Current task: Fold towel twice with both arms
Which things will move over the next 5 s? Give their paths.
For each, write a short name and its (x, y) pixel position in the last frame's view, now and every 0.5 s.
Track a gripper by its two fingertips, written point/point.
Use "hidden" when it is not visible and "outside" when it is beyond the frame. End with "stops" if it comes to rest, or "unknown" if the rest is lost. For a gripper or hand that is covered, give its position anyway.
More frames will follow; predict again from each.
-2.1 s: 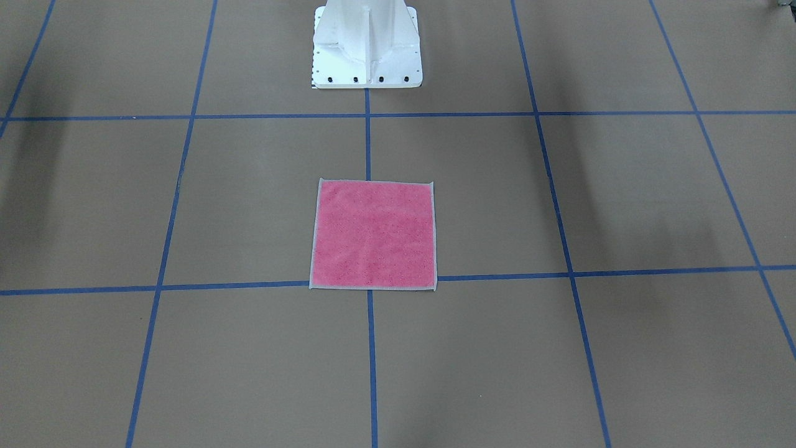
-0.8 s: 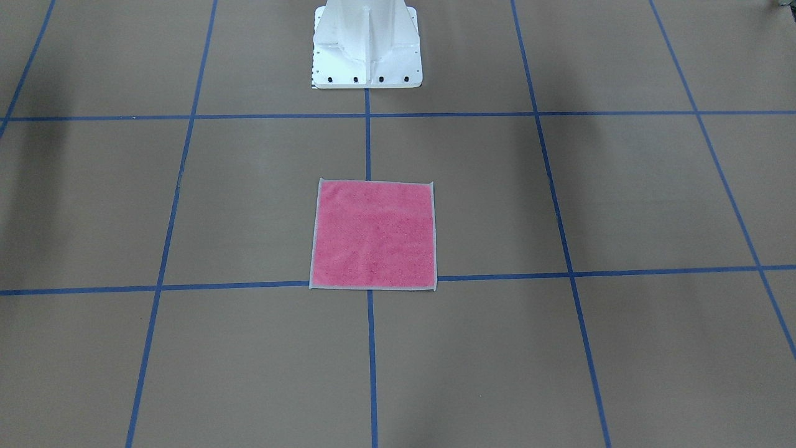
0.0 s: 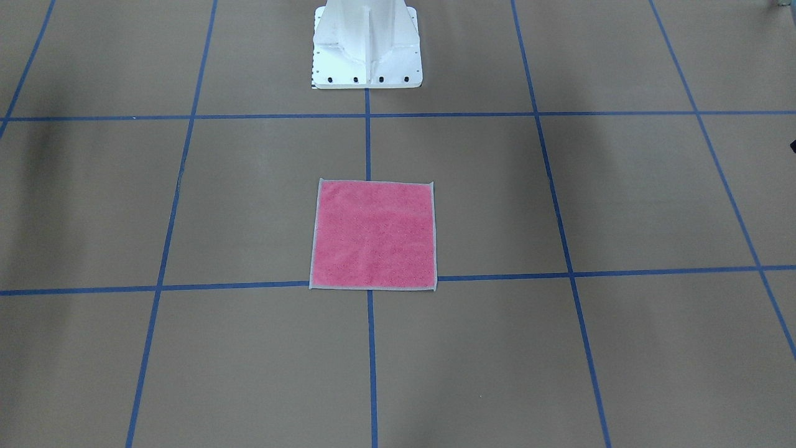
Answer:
robot's left gripper: outside/(794, 147) (734, 177)/(694, 170) (632, 177)/(600, 181) (564, 180)/(534, 190) (499, 181)/(473, 194) (452, 188)/(430, 199) (437, 184)/(414, 192) (432, 184)/(413, 191) (427, 188)/(418, 191) stops
robot's right gripper: outside (83, 200)/(38, 208) (228, 207)/(191, 201) (310, 191)/(280, 179) (333, 183)/(312, 166) stops

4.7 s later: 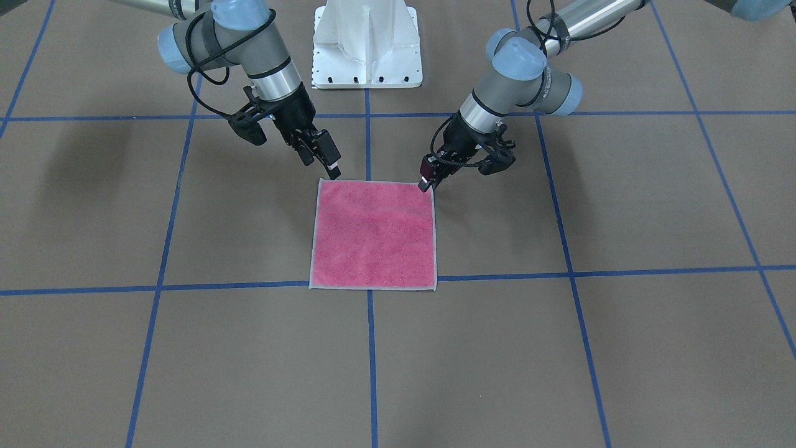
robot's right gripper: (336, 179)/(311, 166) (336, 179)/(311, 166) (335, 179)/(311, 166) (332, 176)/(308, 163) (329, 181)/(307, 169) (327, 183)/(313, 175) (326, 183)/(316, 178) (325, 184)/(317, 179) (326, 185)/(315, 179) (330, 187)/(320, 182) (328, 189)/(319, 184)

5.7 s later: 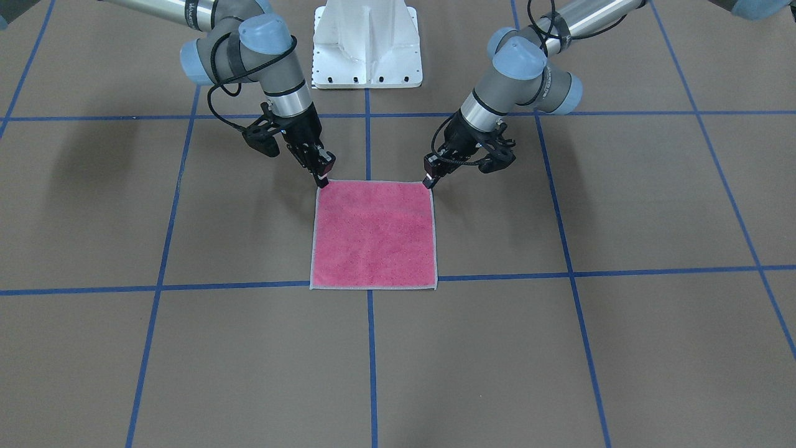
pink and grey towel: (374, 234) (371, 213) (367, 185) (363, 165) (363, 175) (362, 185) (362, 191) stops
robot's left gripper: (427, 188)/(426, 188) (422, 176)/(421, 176) (415, 129)/(415, 129) (410, 128)/(410, 128) (415, 157)/(414, 157) (413, 169)/(413, 169) (411, 183)/(410, 183) (411, 191)/(410, 191) (425, 204)/(410, 209) (438, 197)/(411, 206) (434, 185)/(403, 189)
robot's right gripper: (323, 187)/(323, 187) (323, 172)/(323, 172) (320, 118)/(319, 118) (319, 127)/(319, 127) (318, 158)/(318, 158) (313, 171)/(313, 171) (308, 179)/(308, 179) (307, 186)/(307, 185) (315, 201)/(289, 189) (307, 204)/(269, 192) (270, 211)/(224, 209)

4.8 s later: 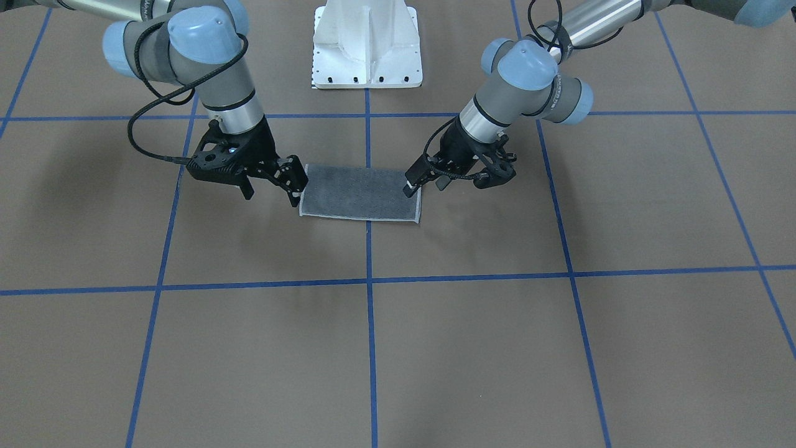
pink and grey towel: (361, 193) (361, 193) (361, 193) (361, 193) (361, 193) (361, 193) (361, 193) (363, 193) (385, 197) (406, 202) (426, 205)
robot's left gripper: (436, 189)/(406, 194) (430, 180)/(398, 180) (427, 177)/(396, 178) (423, 180)/(402, 182) (429, 179)/(409, 184) (428, 180)/(411, 185) (424, 180)/(412, 184) (422, 180)/(413, 183) (417, 179)/(417, 179) (447, 185)/(447, 185) (482, 196)/(482, 196)
robot's right gripper: (289, 207)/(245, 202) (235, 217)/(184, 221) (219, 221)/(167, 225) (219, 220)/(167, 225) (219, 219)/(167, 224) (219, 219)/(167, 224) (219, 219)/(167, 224) (219, 219)/(167, 224) (218, 219)/(165, 224) (189, 223)/(135, 229) (125, 230)/(64, 239)

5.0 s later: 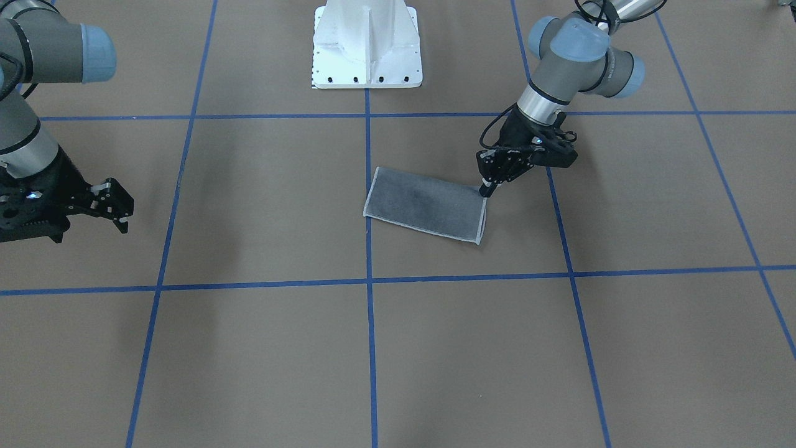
pink and grey towel: (427, 205) (421, 201) (413, 199) (403, 199) (393, 199) stops
robot's left gripper: (480, 195)/(480, 195) (466, 188)/(466, 188) (409, 173)/(409, 173) (371, 181)/(371, 181) (365, 182)/(360, 180) (393, 177)/(353, 168) (492, 176)/(447, 169) (656, 181)/(604, 172) outside/(753, 139) outside outside
robot's right gripper: (127, 230)/(66, 239) (116, 231)/(55, 240) (116, 231)/(54, 240) (116, 231)/(54, 240) (115, 231)/(54, 240) (94, 231)/(31, 240) outside outside outside stops

